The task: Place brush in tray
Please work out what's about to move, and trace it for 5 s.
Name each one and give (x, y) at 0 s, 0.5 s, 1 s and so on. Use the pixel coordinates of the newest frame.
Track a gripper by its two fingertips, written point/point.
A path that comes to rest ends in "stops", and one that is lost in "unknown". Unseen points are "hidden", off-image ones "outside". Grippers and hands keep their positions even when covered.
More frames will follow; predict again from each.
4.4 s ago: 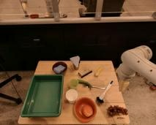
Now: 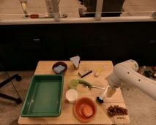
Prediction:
robot's right gripper: (108, 96)/(105, 79) (105, 96)/(103, 80) (104, 98)/(101, 82) (108, 99)/(104, 83) (113, 98)/(105, 83) (112, 95)/(104, 81) (110, 93)/(103, 79) (109, 94)/(102, 80) (109, 95)/(102, 81) (109, 96)/(103, 81) (110, 96)/(103, 83)

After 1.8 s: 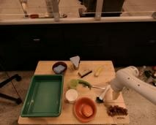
white dish brush with black bristles: (104, 93) (104, 93) (104, 93) (104, 93) (104, 93) (104, 93) (104, 93) (104, 93) (104, 93) (100, 92) (97, 92)
robot's right gripper: (113, 98)/(106, 83) (113, 96)/(104, 82) (111, 93)/(104, 79) (110, 94)/(103, 80) (109, 95)/(102, 81) (109, 95)/(103, 81) (110, 96)/(102, 82) (110, 96)/(102, 83) (109, 96)/(103, 84) (110, 96)/(103, 84) (109, 94)/(104, 86)

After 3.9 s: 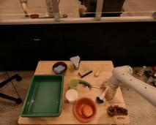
white dish brush with black bristles: (104, 93) (101, 92) (98, 92) (95, 92) (91, 92) (88, 91) (85, 91) (82, 91) (79, 91) (75, 90) (72, 90)
robot's right gripper: (110, 96)/(102, 83) (110, 97)/(103, 83) (109, 94)/(104, 86) (108, 92)/(105, 88) (107, 89)/(106, 88) (105, 89)/(104, 87) (102, 88)/(101, 87) (98, 88)/(97, 86) (93, 88)/(92, 87) (86, 87)/(84, 86) (80, 87)/(79, 86)

